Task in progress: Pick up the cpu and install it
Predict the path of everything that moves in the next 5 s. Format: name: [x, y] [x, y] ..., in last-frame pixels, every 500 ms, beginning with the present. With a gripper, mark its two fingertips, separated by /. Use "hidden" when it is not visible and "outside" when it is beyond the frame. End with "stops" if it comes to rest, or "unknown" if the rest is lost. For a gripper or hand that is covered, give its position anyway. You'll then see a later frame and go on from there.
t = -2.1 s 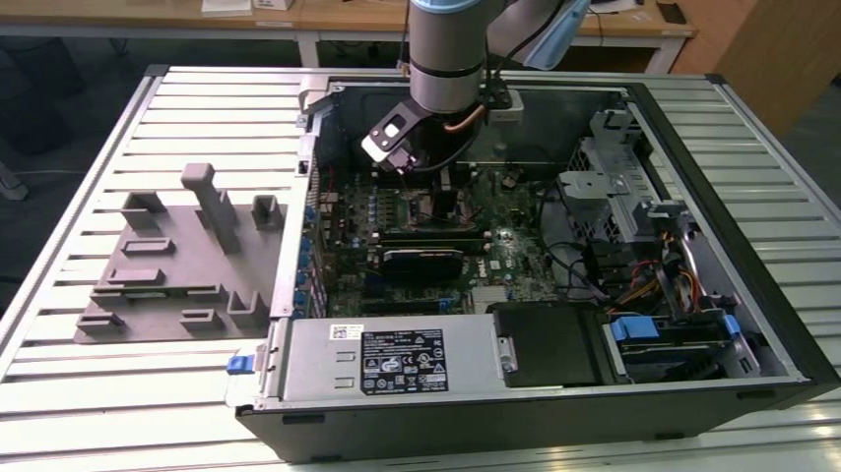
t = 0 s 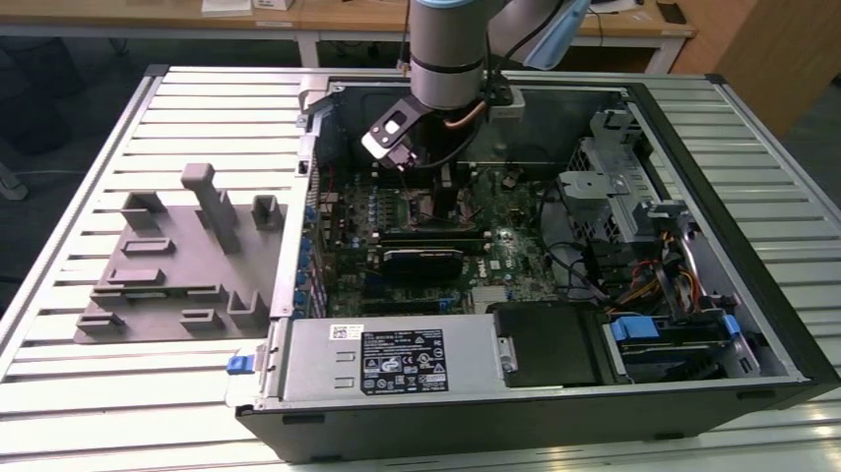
gripper: [440, 218]/[437, 192] [441, 213]/[438, 187] [442, 208]/[439, 182] [442, 205]/[439, 179] [442, 204]/[439, 182] [441, 200]/[440, 187] [441, 193]/[441, 193] stops

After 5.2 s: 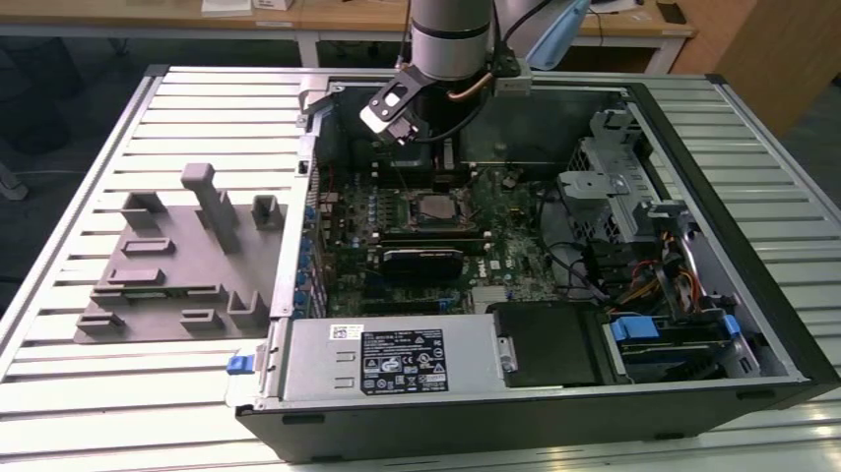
gripper: [441, 189]/[441, 189] [442, 181]/[442, 181] [443, 175]/[443, 175] [444, 171]/[444, 170] [444, 171]/[444, 170] [451, 170]/[451, 170] [463, 170]/[463, 170] [476, 170]/[475, 170] [489, 170]/[489, 170] [501, 170]/[500, 170] [507, 170]/[506, 170]

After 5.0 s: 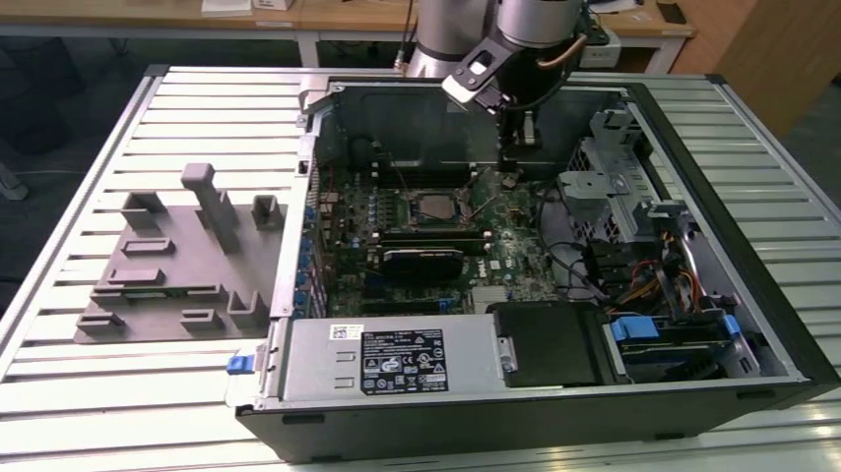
metal CPU socket load plate: [480, 194] [480, 194] [480, 194] [480, 194] [480, 194] [479, 194] [475, 191] [468, 189] [455, 190] [443, 194] [438, 203]
gripper: [507, 170]/[506, 170] [509, 174]/[509, 173] [510, 179]/[510, 178] [508, 184]/[508, 183] [508, 185]/[508, 185] [506, 185]/[506, 185] [497, 185]/[496, 185] [485, 185]/[485, 185] [476, 185]/[475, 185] stops

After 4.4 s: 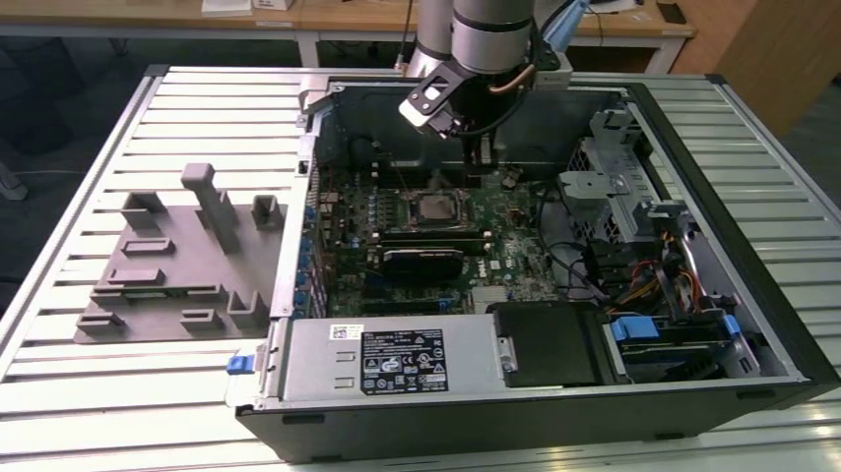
gripper: [471, 185]/[471, 185] [471, 185]/[471, 185] [466, 186]/[466, 186] [466, 186]/[466, 186] [463, 190]/[463, 189] [454, 192]/[454, 192] [447, 195]/[447, 195] [443, 198]/[443, 198] stops

